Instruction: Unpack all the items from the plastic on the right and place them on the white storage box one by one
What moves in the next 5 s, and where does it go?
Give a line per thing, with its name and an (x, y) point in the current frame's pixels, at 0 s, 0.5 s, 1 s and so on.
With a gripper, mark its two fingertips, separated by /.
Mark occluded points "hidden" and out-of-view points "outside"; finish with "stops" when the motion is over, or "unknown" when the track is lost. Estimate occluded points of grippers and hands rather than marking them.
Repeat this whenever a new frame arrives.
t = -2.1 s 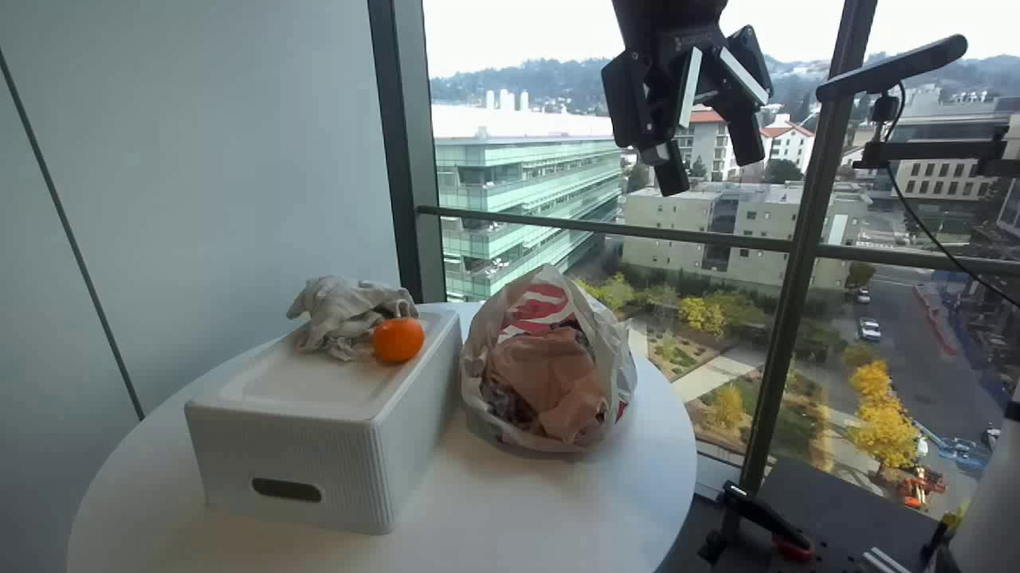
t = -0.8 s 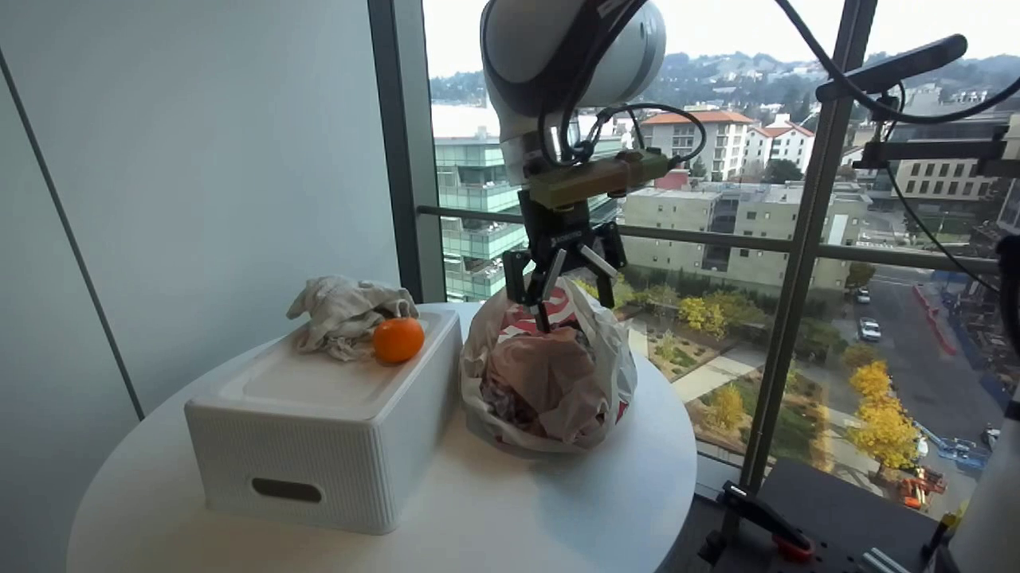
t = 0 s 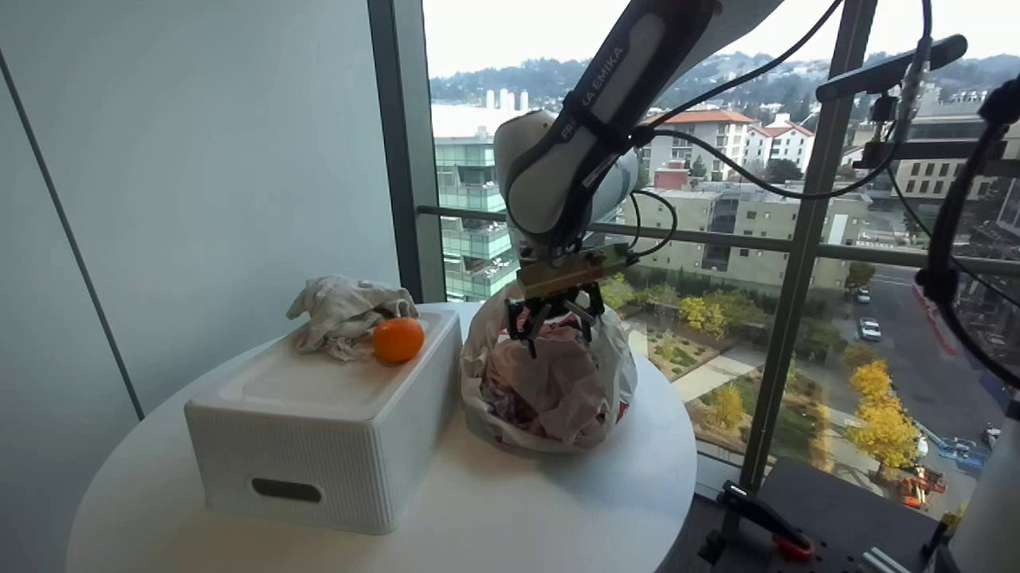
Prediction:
pink garment: (545, 379) (547, 381) (549, 384) (551, 385) (534, 361) (468, 306) (376, 299) (333, 339) (323, 359) stops
gripper: (587, 340)/(537, 357) (584, 358)/(537, 373) (573, 379)/(552, 385) (563, 377)/(555, 379) (547, 324)/(537, 326) (471, 228)/(460, 231) (381, 234)/(372, 238) (322, 298)/(312, 302) (317, 323)/(272, 334) (371, 238)/(297, 244) (520, 246)/(458, 254)

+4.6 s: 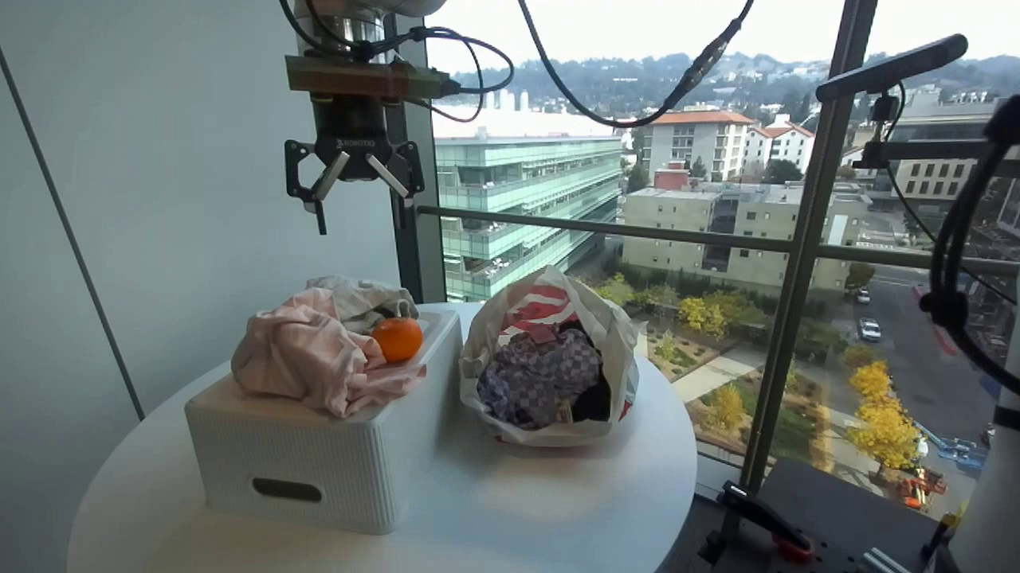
purple checkered garment: (537, 379) (537, 379) (537, 380) (537, 382) (536, 382) (536, 377) (533, 347) (498, 315) (409, 323) (326, 335) (329, 390)
gripper: (399, 228)/(327, 234) (542, 260)/(482, 268) (591, 331)/(539, 335) (578, 375)/(530, 376) (570, 385)/(544, 386) (554, 367)/(550, 367) (545, 289)/(540, 290) (481, 179)/(474, 181) (323, 73)/(315, 76) (306, 189)/(300, 192) (360, 325)/(355, 328)

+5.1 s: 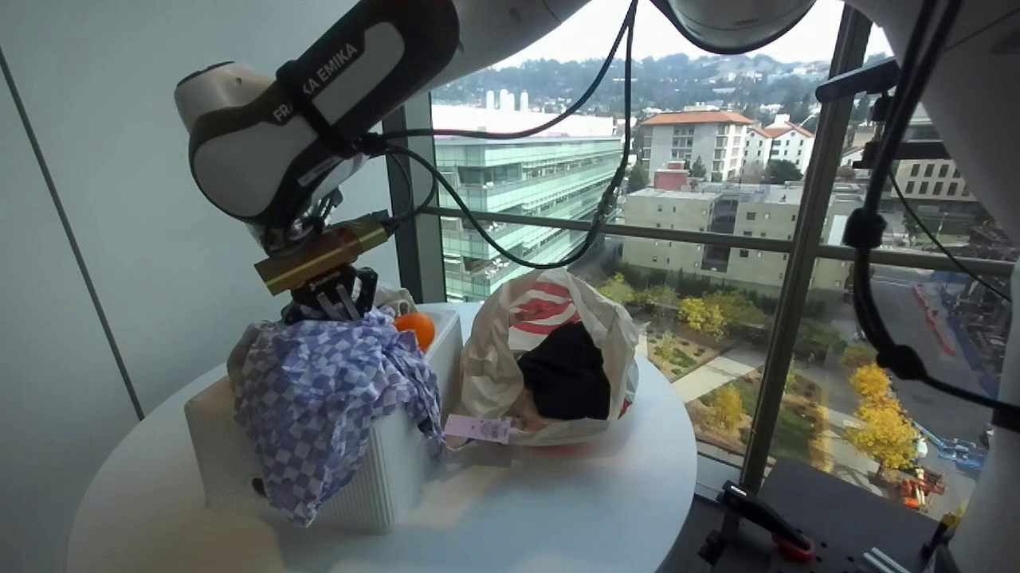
gripper: (361, 340)/(354, 344) (315, 231)/(265, 247) (380, 110)/(299, 123) (535, 168)/(466, 181) (598, 291)/(541, 292) (591, 358)/(539, 356) (599, 354)/(553, 355) (605, 374)/(561, 374) (604, 381)/(577, 378) (591, 376)/(588, 376) (577, 340)/(572, 340)

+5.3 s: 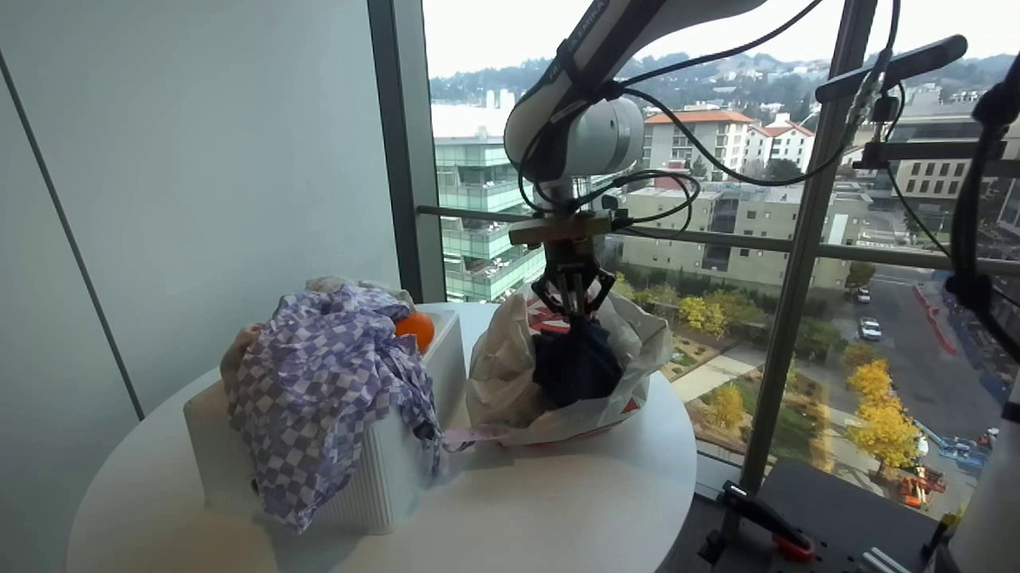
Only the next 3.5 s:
dark navy garment: (575, 364) (568, 385) (546, 288) (457, 187) (398, 229) (338, 270) (304, 297) (308, 303)
white and red plastic bag: (566, 364) (561, 417) stops
gripper: (586, 338)/(580, 338) (598, 296)/(590, 300) (565, 157)/(555, 163) outside outside (304, 170)/(297, 174) (351, 294)/(345, 297) (372, 304)/(340, 317)

